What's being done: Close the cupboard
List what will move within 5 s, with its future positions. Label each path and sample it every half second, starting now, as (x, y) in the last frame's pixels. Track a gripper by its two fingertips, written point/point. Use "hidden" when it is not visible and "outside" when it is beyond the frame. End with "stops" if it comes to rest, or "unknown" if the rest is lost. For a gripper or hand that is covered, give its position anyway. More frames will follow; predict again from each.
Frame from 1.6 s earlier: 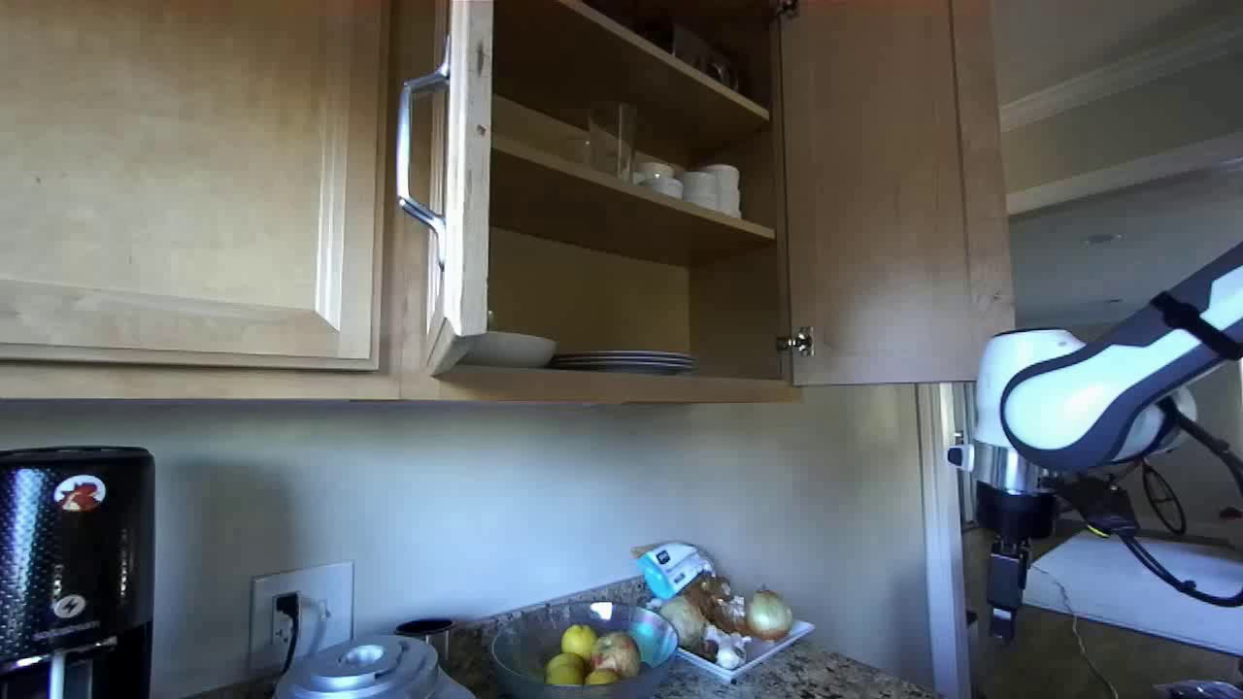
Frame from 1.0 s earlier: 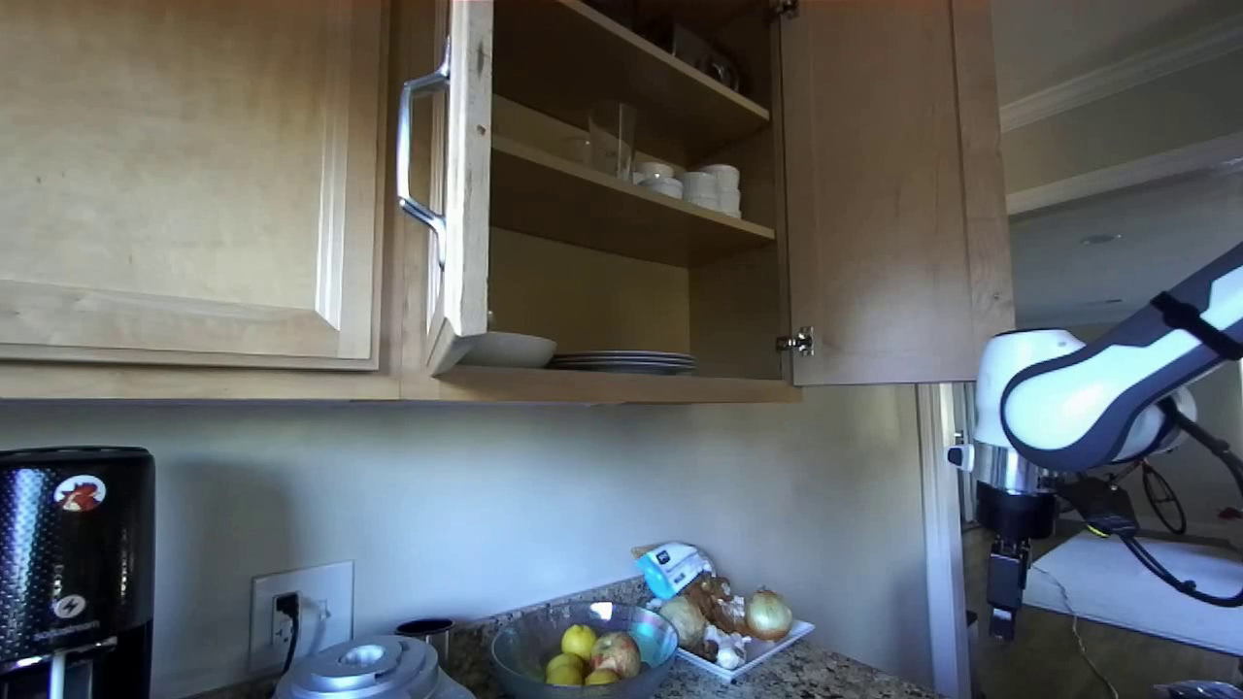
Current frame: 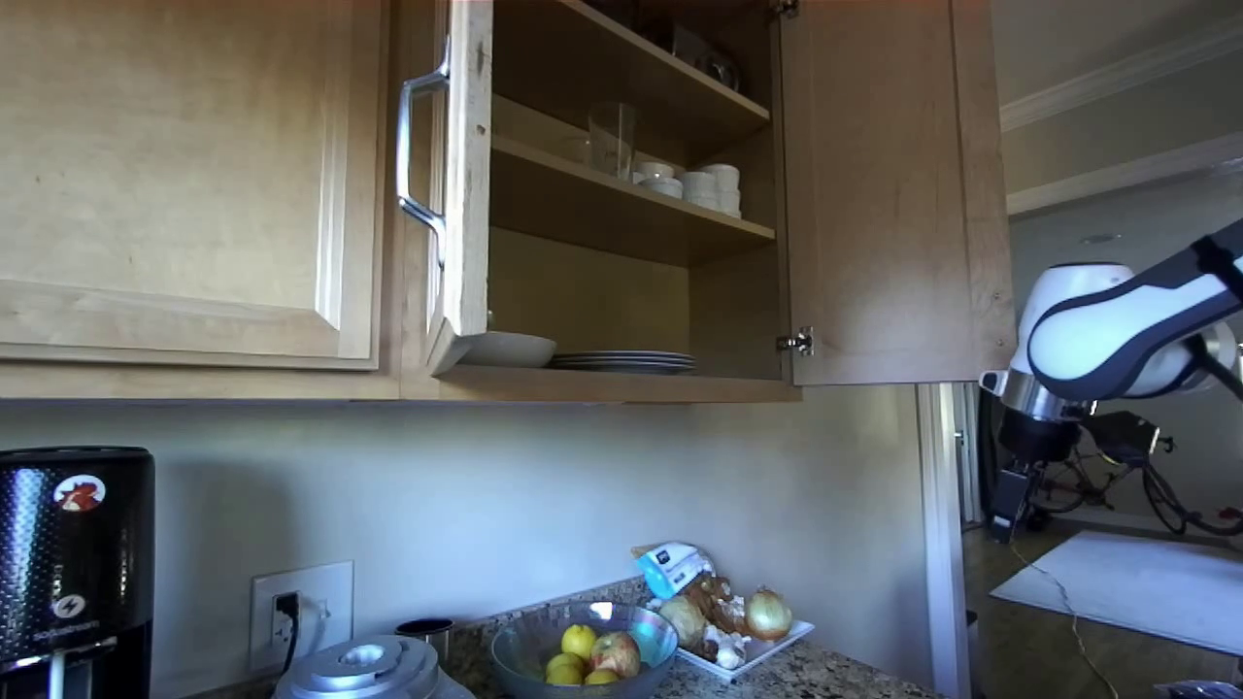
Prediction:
wooden cupboard door with metal handle: (895, 192) (895, 192) (895, 192) (895, 192) (895, 192) (895, 192) (895, 192) (897, 192) (891, 192) (842, 190) (849, 190)
gripper: (1016, 517)/(1000, 541) (1014, 436)/(992, 455) (1023, 388)/(995, 405) (1041, 361)/(1007, 376) (1074, 347)/(1035, 359) (1062, 347)/(1027, 356) (1030, 354)/(1000, 361) (1001, 363)/(977, 368) (988, 359)/(980, 362) (923, 372)/(938, 373) (915, 462)/(940, 467)

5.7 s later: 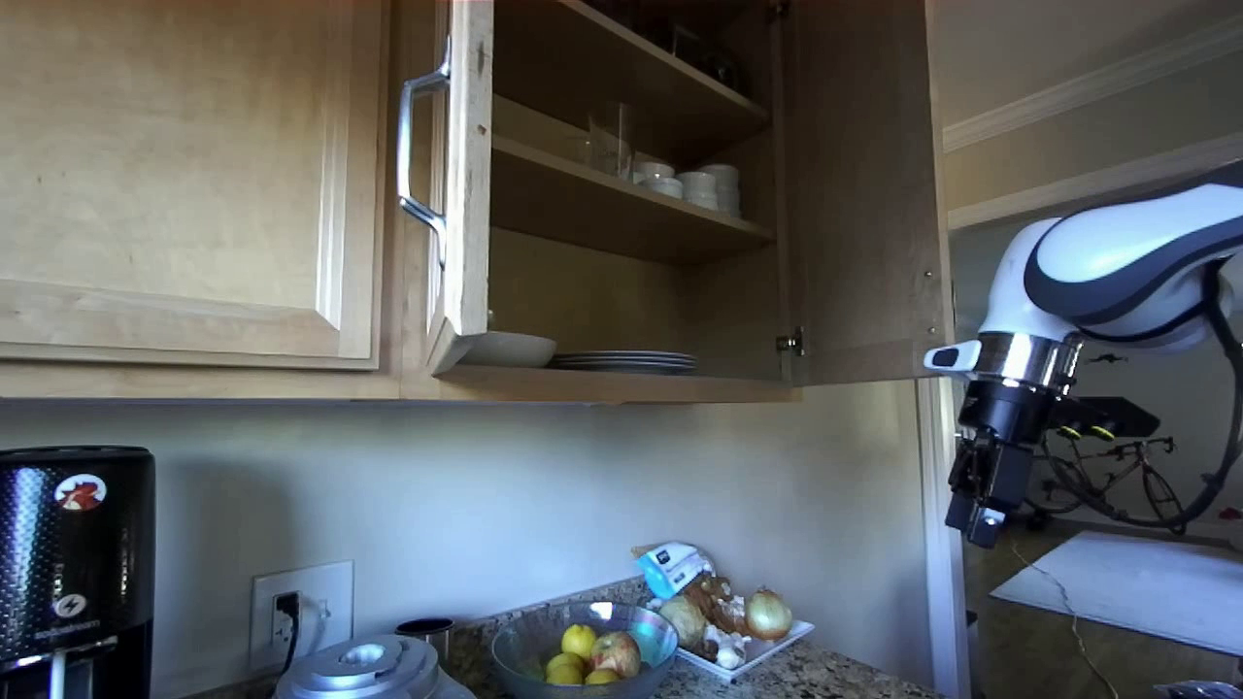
wooden cupboard door with metal handle: (864, 190) (864, 190) (864, 190) (864, 190) (854, 190) (817, 190) (768, 190) (761, 190) (758, 190) (753, 190) (747, 190)
gripper: (954, 527)/(977, 543) (1004, 516)/(1011, 538) (1050, 445)/(1041, 461) (1052, 365)/(1033, 377) (943, 352)/(922, 365) (874, 357)/(854, 370) (791, 345)/(775, 358) (772, 337)/(756, 349) (855, 394)/(844, 408) (941, 465)/(942, 477) (931, 495)/(944, 512)

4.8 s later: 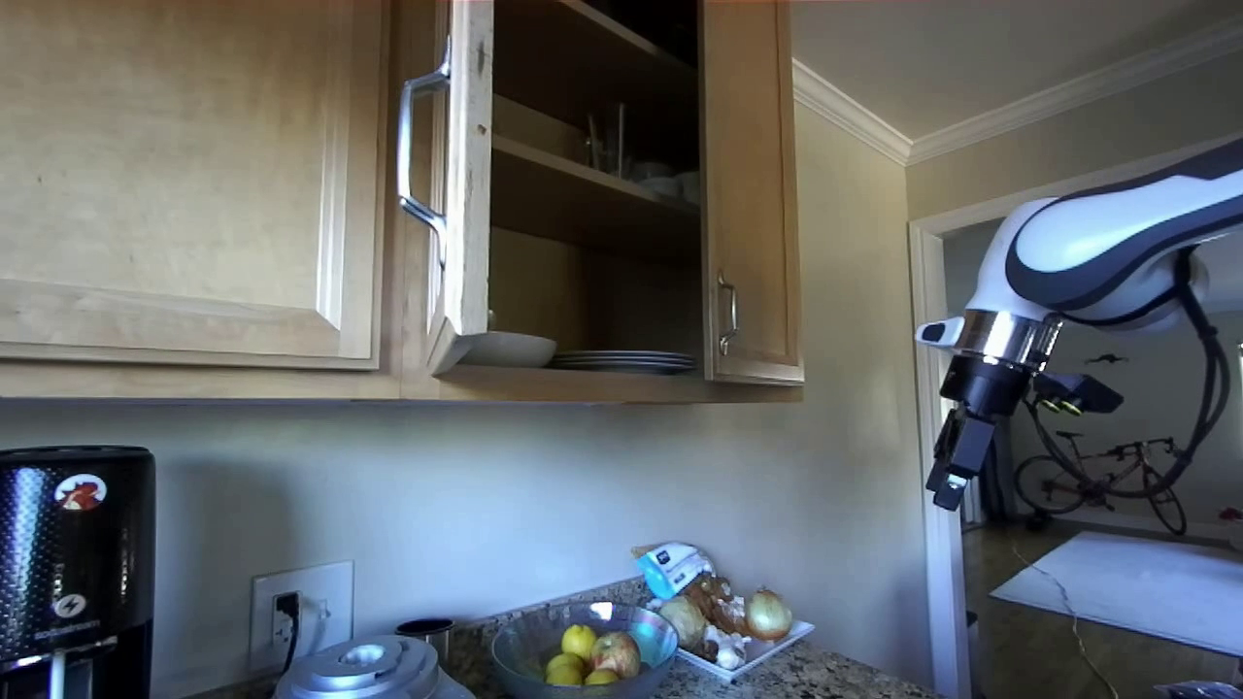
gripper: (935, 490)/(944, 506) (923, 489)/(929, 502) (910, 488)/(898, 492) (906, 491)/(896, 494) (829, 475)/(826, 468) (767, 408)/(779, 382) (702, 326)/(715, 266) (609, 284)/(602, 187) (512, 244)/(459, 134) (520, 241)/(451, 177) (550, 269)/(484, 229)

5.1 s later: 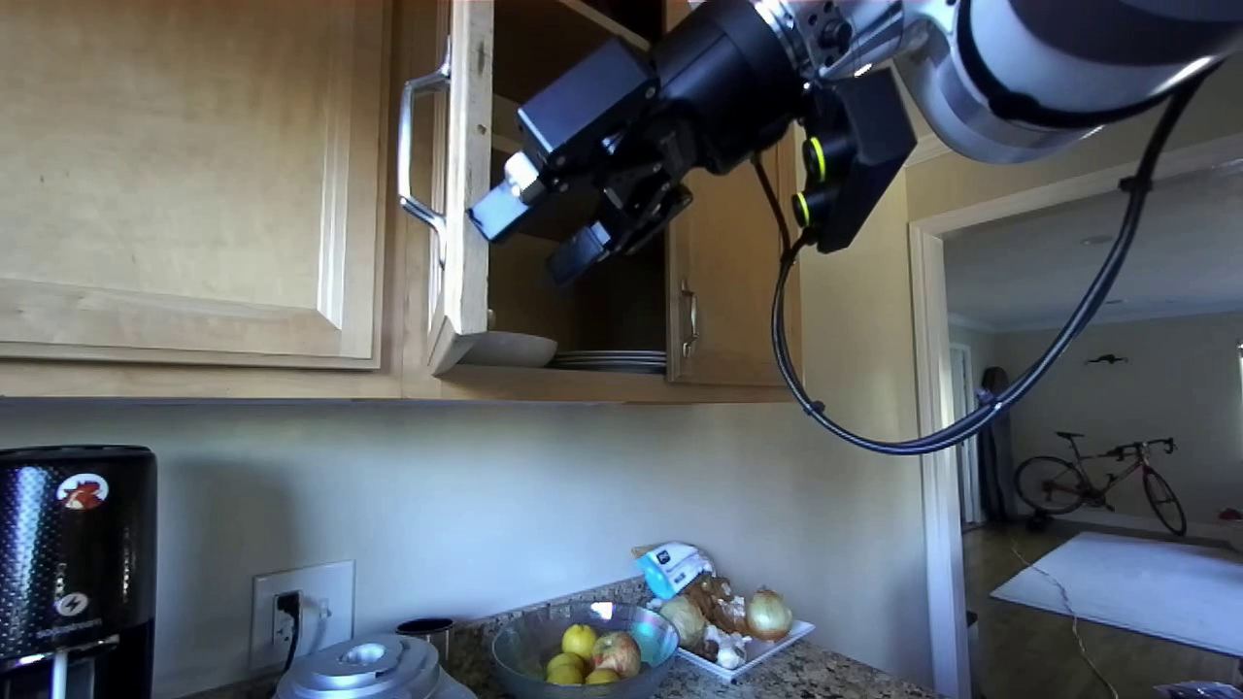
wooden cupboard door with metal handle: (458, 179) (459, 179) (463, 179) (460, 179) (475, 179) (532, 180) (587, 185) (586, 188) (576, 188) stops
gripper: (549, 269)/(482, 229) (548, 274)/(477, 230) (517, 286)/(432, 233) (510, 275)/(423, 227) (515, 277)/(428, 241) (624, 294)/(567, 274) (766, 321)/(725, 313) (820, 319)/(776, 313) (868, 380)/(835, 383) (864, 408)/(840, 405) (856, 465)/(827, 446)

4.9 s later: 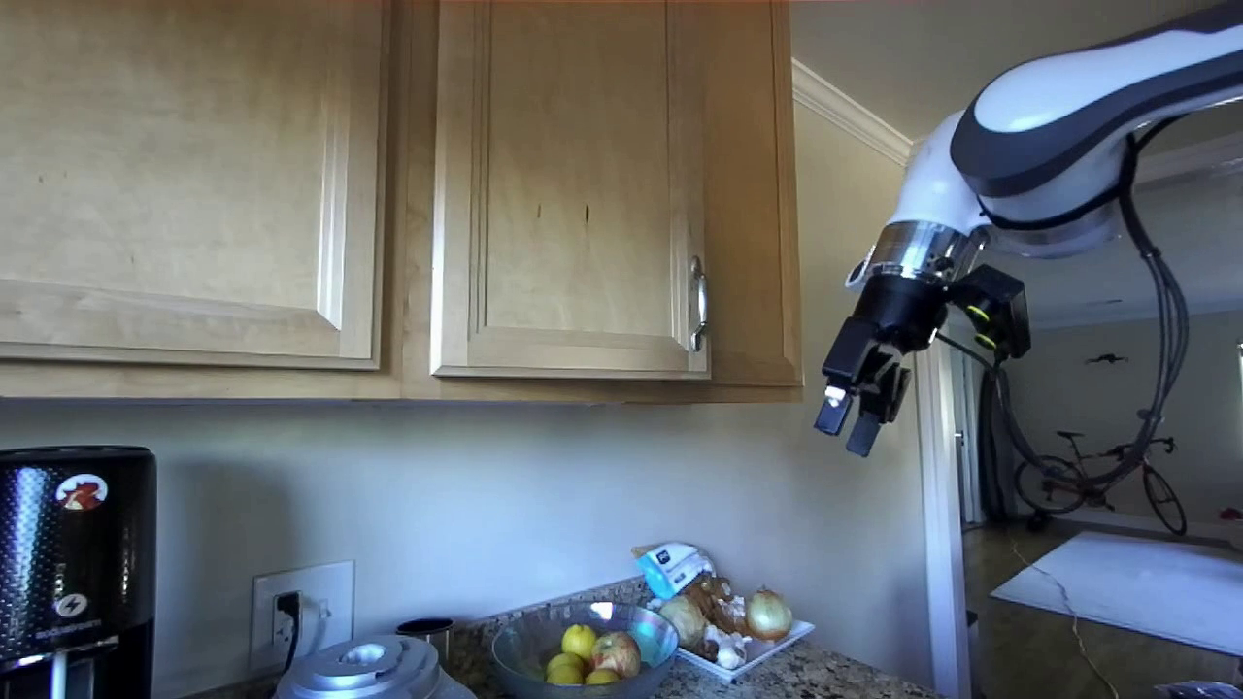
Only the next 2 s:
gripper: (855, 452)/(826, 434) (879, 533)/(845, 516) (887, 553)/(852, 538) stops

